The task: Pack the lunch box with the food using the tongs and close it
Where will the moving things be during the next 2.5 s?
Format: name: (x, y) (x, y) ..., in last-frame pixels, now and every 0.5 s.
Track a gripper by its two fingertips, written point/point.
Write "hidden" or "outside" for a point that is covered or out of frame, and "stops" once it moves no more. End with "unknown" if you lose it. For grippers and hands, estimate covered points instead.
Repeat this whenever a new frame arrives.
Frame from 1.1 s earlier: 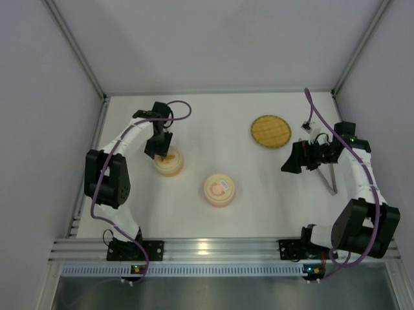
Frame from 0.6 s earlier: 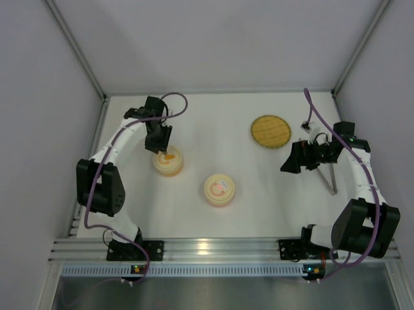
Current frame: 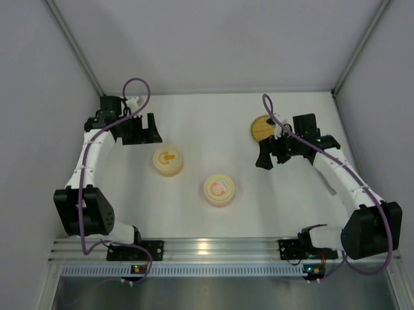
round cream container with orange-marked lid: (168, 161) (168, 161) (168, 161) (177, 174) (188, 192) (188, 192)
robot's left gripper: (143, 142)/(162, 140) (145, 143)/(161, 142) (158, 147)/(166, 147) (177, 165)/(181, 166) (177, 177)/(187, 181) (163, 135)/(180, 141)
robot's right gripper: (256, 164)/(271, 154) (246, 172)/(260, 159) (248, 172)/(262, 159) (252, 170)/(267, 158) (252, 169)/(267, 158) (258, 159)/(274, 150)

